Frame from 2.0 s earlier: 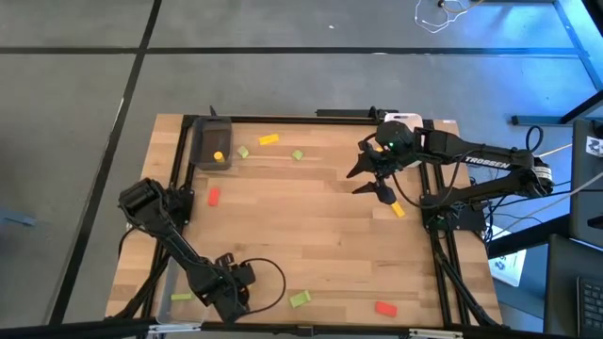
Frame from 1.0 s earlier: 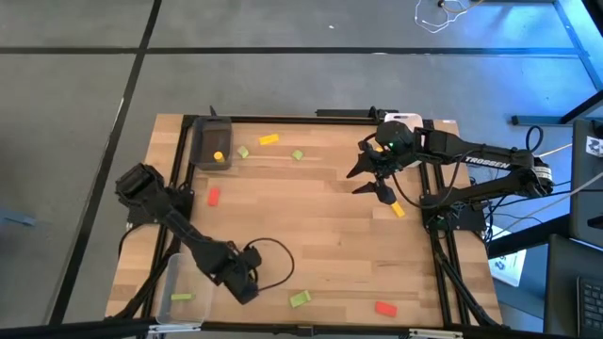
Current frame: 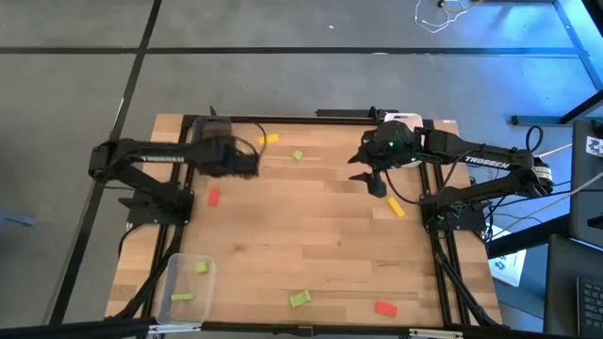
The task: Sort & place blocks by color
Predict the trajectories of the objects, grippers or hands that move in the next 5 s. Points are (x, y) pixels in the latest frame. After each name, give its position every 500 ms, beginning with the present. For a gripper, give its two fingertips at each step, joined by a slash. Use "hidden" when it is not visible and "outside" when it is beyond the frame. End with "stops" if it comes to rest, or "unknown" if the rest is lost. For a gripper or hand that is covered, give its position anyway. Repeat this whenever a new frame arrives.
robot's left gripper: (222, 159)/(230, 162) (207, 134)/(214, 136) (209, 138)/(216, 140) (209, 136)/(218, 139) (228, 139)/(237, 143) (271, 160)/(274, 167) (280, 215)/(279, 224) (285, 254)/(287, 264) (288, 287)/(288, 297) (280, 300)/(280, 311) (280, 299)/(280, 310)
robot's right gripper: (349, 179)/(348, 164) (345, 175)/(345, 159) (345, 174)/(345, 159) (345, 174)/(345, 159) (342, 164)/(347, 151) (343, 160)/(348, 147) (347, 183)/(345, 168) (352, 205)/(345, 189) (354, 223)/(345, 208) (346, 252)/(337, 238) (340, 282)/(330, 272)

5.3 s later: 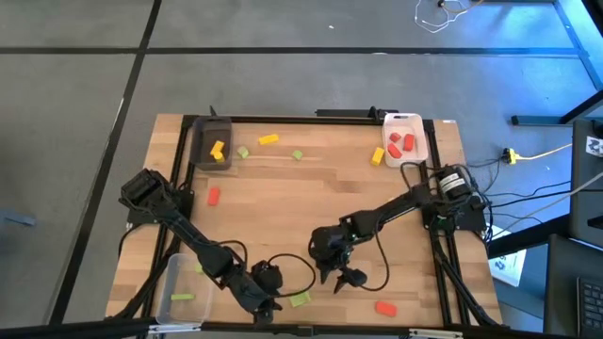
robot's left gripper: (281, 298)/(282, 308) (282, 298)/(283, 308) (275, 304)/(276, 315) (275, 297)/(274, 308) (279, 294)/(280, 305) (283, 276)/(286, 285) (286, 302)/(290, 310) (291, 298)/(294, 307) stops
robot's right gripper: (335, 294)/(323, 285) (325, 302)/(314, 294) (311, 308)/(299, 300) (308, 293)/(296, 287) (305, 261)/(296, 248) (318, 230)/(311, 214) (335, 196)/(330, 179) (337, 191)/(333, 173) stops

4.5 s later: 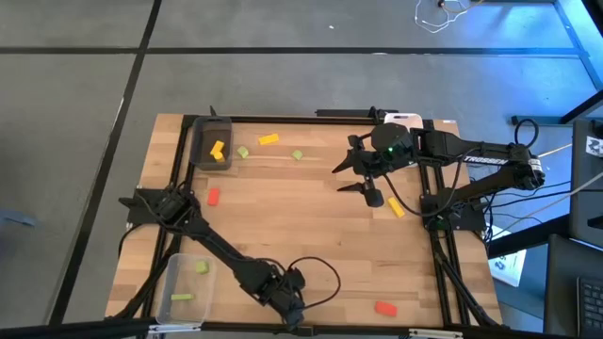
robot's left gripper: (290, 297)/(294, 306) (292, 295)/(296, 303) (295, 297)/(298, 306) (296, 296)/(299, 306) (285, 283)/(288, 292) (281, 276)/(284, 285) (281, 276)/(283, 282) (284, 280)/(285, 282) (284, 285)/(284, 285) (287, 282)/(287, 283) (291, 274)/(292, 275)

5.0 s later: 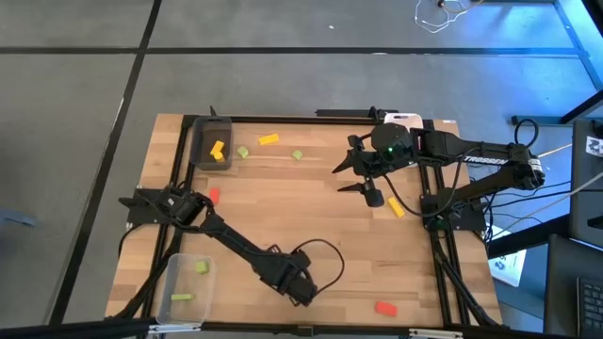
robot's left gripper: (291, 274)/(292, 275) (293, 273)/(295, 275) (295, 269)/(297, 271) (293, 267)/(295, 269) (292, 264)/(299, 267) (290, 266)/(304, 271) (291, 264)/(304, 270) (289, 269)/(303, 275) (290, 269)/(302, 276) (290, 265)/(299, 270) (287, 265)/(289, 266)

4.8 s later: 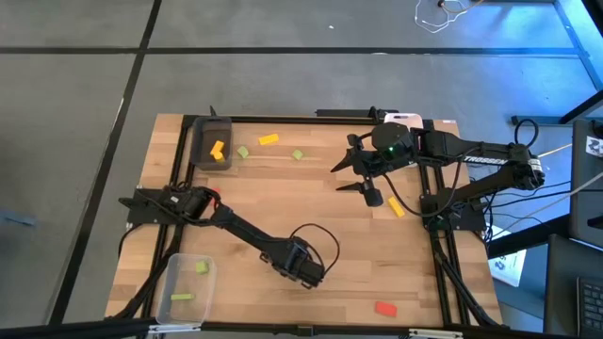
robot's left gripper: (288, 265)/(291, 267) (284, 260)/(286, 261) (249, 251)/(251, 253) (202, 282)/(205, 282) (188, 283)/(191, 284) (185, 278)/(192, 280) (210, 257)/(218, 259) (230, 210)/(237, 214) (245, 173)/(250, 178) (267, 140)/(272, 144) (261, 130)/(266, 133)
robot's right gripper: (336, 190)/(331, 173) (335, 189)/(331, 172) (346, 209)/(337, 194) (345, 207)/(336, 191) (343, 206)/(335, 191) (343, 206)/(335, 190) (342, 205)/(333, 190) (331, 191)/(328, 177) (338, 153)/(348, 144) (325, 146)/(330, 135) (301, 153)/(304, 142)

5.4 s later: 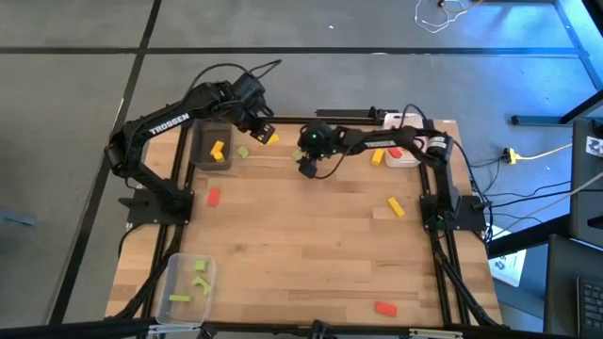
robot's left gripper: (260, 129)/(265, 132) (260, 129)/(265, 132) (260, 128)/(265, 132) (260, 128)/(265, 132) (259, 126)/(263, 130) (259, 126)/(264, 130) (259, 126)/(264, 130) (258, 131)/(262, 135) (256, 144)/(261, 147) (260, 141)/(264, 145) (262, 141)/(266, 144)
robot's right gripper: (297, 162)/(302, 151) (296, 159)/(301, 148) (298, 161)/(304, 151) (291, 148)/(297, 141) (299, 133)/(299, 133) (304, 147)/(304, 147) (306, 150)/(306, 150) (302, 152)/(302, 151) (299, 153)/(300, 146) (289, 149)/(295, 145) (297, 152)/(303, 149)

